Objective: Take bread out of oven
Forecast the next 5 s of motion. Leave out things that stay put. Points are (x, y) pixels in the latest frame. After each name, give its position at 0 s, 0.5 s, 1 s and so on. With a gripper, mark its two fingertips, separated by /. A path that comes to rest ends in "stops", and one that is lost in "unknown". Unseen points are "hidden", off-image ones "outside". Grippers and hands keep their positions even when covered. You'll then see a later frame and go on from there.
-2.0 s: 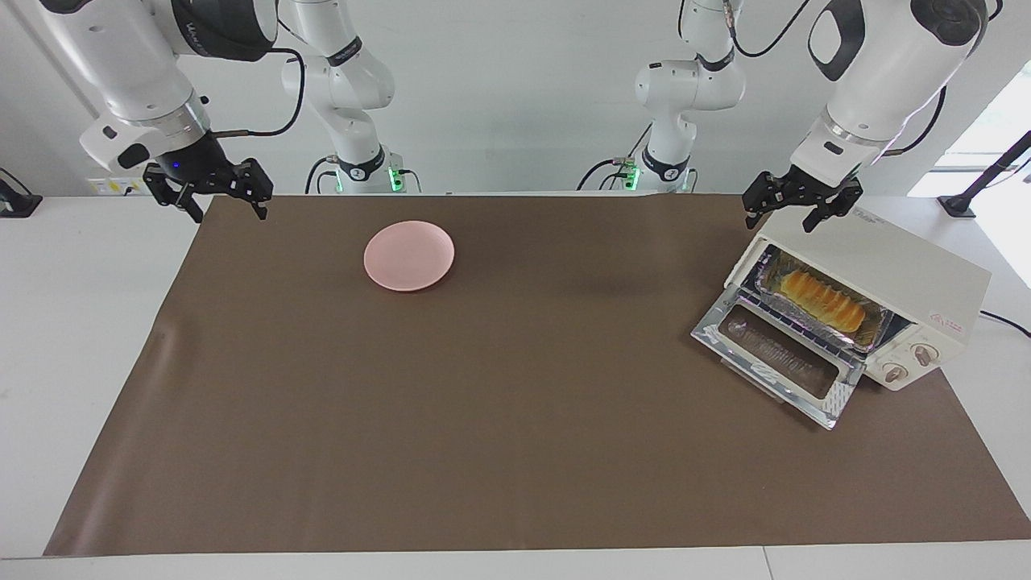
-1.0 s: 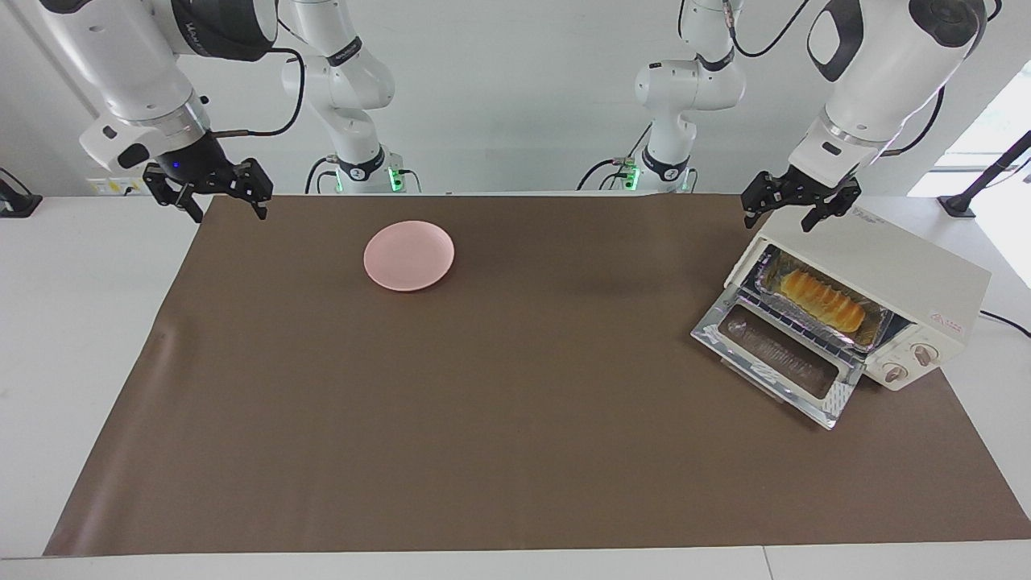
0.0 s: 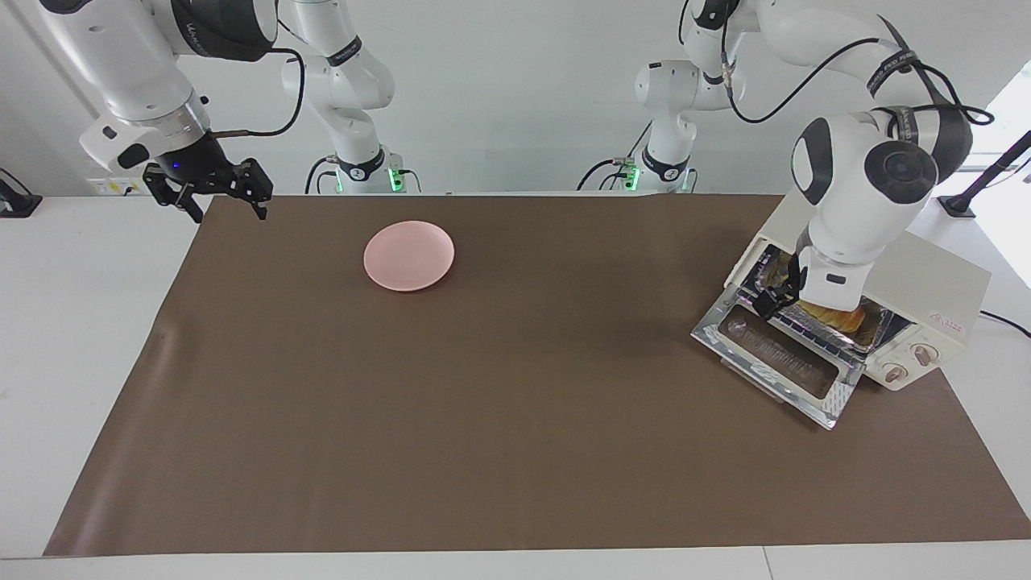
foil tray: (818, 300) (818, 300) (818, 300) (818, 300) (815, 310) (776, 347) (675, 363) (579, 341) (564, 338) stops
ridged yellow bread: (822, 300) (822, 300) (822, 300) (822, 300) (818, 314) (780, 356) (673, 371) (578, 347) (564, 345) stops
robot's left gripper: (768, 318)/(812, 295) (775, 341)/(811, 313) (781, 340)/(814, 312) (778, 345)/(809, 318) (784, 339)/(793, 332) (757, 357)/(758, 357) (613, 372)/(613, 372) (533, 336)/(534, 336) (528, 336)/(532, 336) (520, 339)/(561, 338) (639, 327)/(689, 317)
robot's right gripper: (201, 218)/(260, 215) (201, 218)/(260, 215) (201, 218)/(260, 215) (201, 218)/(260, 215) (201, 218)/(260, 215) (201, 218)/(260, 215) (201, 218)/(260, 215) (201, 218)/(260, 215) (201, 218)/(260, 215) (201, 217)/(260, 215) (276, 246)/(331, 238)

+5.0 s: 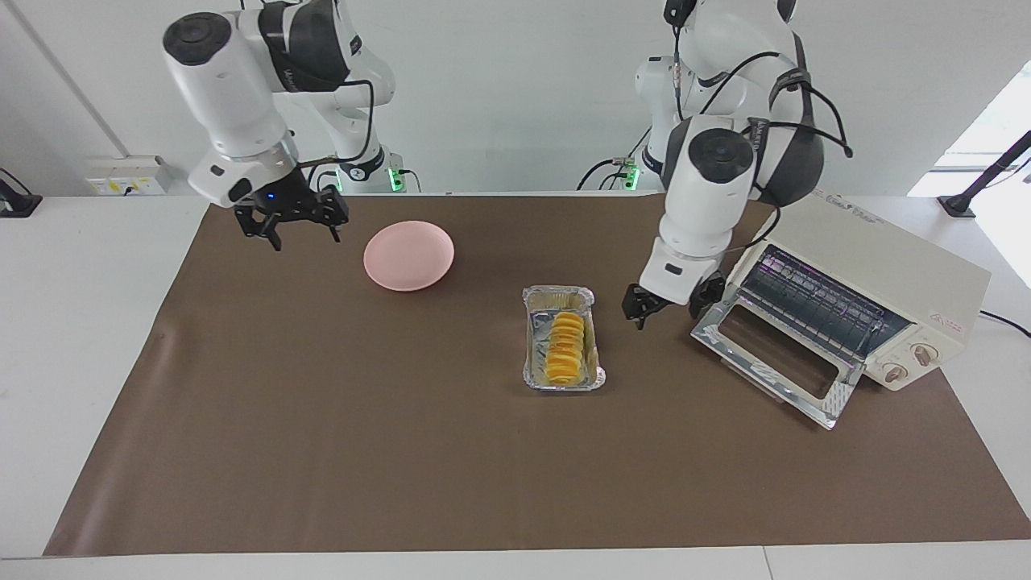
foil tray: (562, 338) (562, 338) (562, 338) (562, 338) (562, 338) (535, 351) (451, 366) (398, 366) stops
ridged yellow bread: (564, 348) (564, 348) (564, 348) (564, 348) (564, 348) (537, 361) (456, 375) (406, 375) stops
robot's left gripper: (645, 325)/(696, 315) (745, 285)/(796, 274) (755, 237)/(806, 229) (763, 231)/(814, 227) stops
robot's right gripper: (284, 247)/(339, 240) (433, 289)/(481, 286) (497, 316)/(541, 320) (505, 336)/(546, 341) (520, 339)/(532, 341) (519, 345)/(520, 345) (401, 369)/(402, 369) (372, 363)/(373, 363) (356, 355)/(385, 353) (371, 355)/(416, 355) (378, 365)/(419, 366)

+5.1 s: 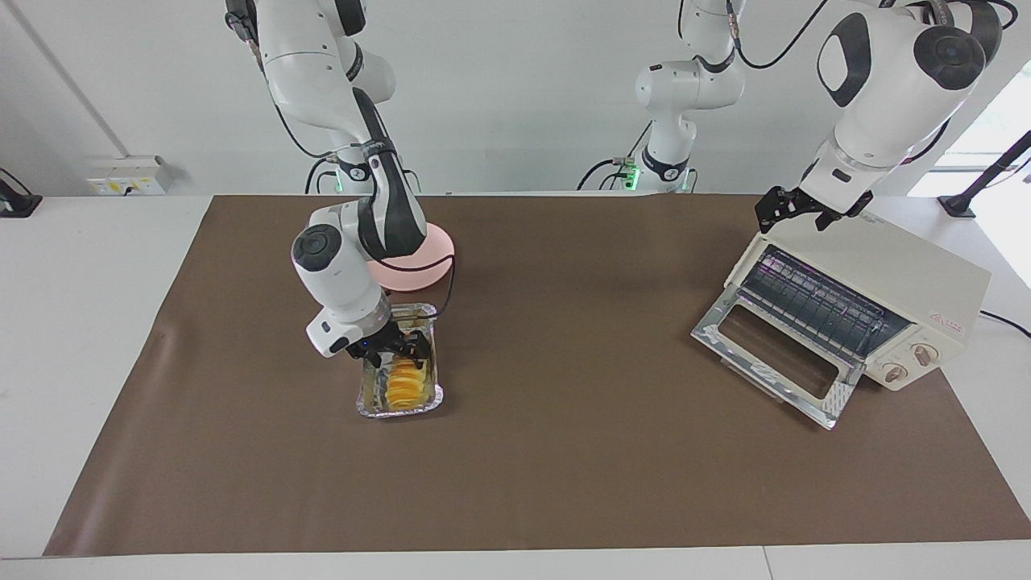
ridged yellow bread: (408, 369) (403, 367) (397, 335) (385, 259) (387, 240) (403, 245) (405, 250) stops
robot's right gripper: (379, 365)/(418, 366) (396, 365)/(407, 365) (394, 333)/(398, 333) (382, 254)/(386, 254) (385, 236)/(389, 236) (403, 244)/(406, 244) (403, 252)/(407, 252) (391, 251)/(419, 250) (333, 223)/(380, 222) (260, 190)/(318, 191) (222, 191)/(282, 193)

